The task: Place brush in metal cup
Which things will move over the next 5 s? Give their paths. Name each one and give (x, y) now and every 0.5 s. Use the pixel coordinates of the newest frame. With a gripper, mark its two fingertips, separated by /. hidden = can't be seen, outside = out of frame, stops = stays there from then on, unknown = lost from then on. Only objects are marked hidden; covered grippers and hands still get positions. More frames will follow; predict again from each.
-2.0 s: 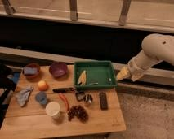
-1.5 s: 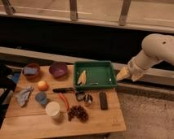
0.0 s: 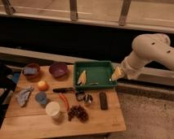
robot's right gripper: (113, 78)/(130, 77) (95, 77)/(111, 73) (82, 77)/(96, 72) (83, 79)/(97, 73) (73, 82)/(86, 74) (64, 83)/(77, 74) (61, 82)/(73, 73) (56, 83)/(68, 74) (56, 87)/(66, 78) (60, 88)/(71, 79) (60, 89)/(71, 80)

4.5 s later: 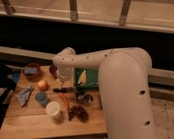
black-handled brush: (70, 92) (70, 92) (70, 92) (70, 92) (70, 92) (69, 93) (67, 92) (65, 90) (66, 87) (72, 84) (78, 86)
robot's right gripper: (60, 88)/(71, 79) (60, 89)/(71, 80) (63, 92)/(73, 84) (64, 94)/(75, 86) (65, 94)/(75, 86) (67, 93)/(73, 89) (70, 91)/(70, 90) (68, 88)/(69, 88) (68, 84)/(69, 83) (75, 80)/(76, 79) (82, 81)/(83, 80)

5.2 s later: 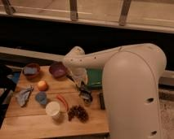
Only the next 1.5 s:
black-handled brush: (80, 88) (83, 90) stops
robot's right gripper: (83, 83)/(84, 83) (87, 88)/(88, 86) (82, 91)/(93, 84) (80, 91)/(94, 82)

